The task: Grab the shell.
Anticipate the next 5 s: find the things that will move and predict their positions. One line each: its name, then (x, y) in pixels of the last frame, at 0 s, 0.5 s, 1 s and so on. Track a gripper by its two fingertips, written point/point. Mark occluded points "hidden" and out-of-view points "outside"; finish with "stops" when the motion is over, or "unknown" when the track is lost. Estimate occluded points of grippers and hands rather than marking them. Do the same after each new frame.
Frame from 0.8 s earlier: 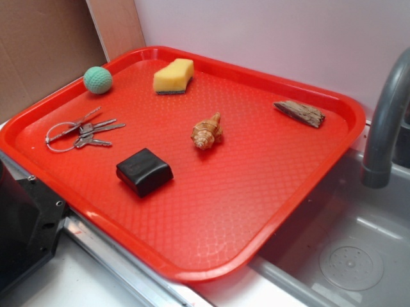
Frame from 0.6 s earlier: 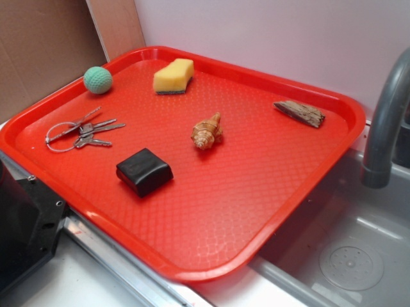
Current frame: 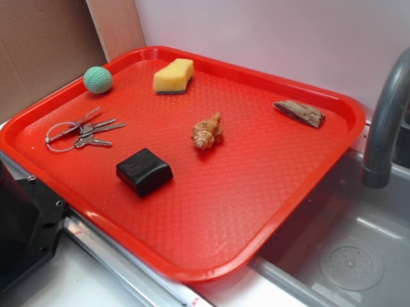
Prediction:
robot's right gripper: outside outside/(210, 1) (166, 24)/(223, 29) outside (155, 37)/(201, 41) (179, 47)/(227, 54) (181, 49)/(229, 56) (203, 111)/(247, 130) (183, 148)/(224, 171) (188, 144)/(217, 162) (175, 79)/(208, 95)

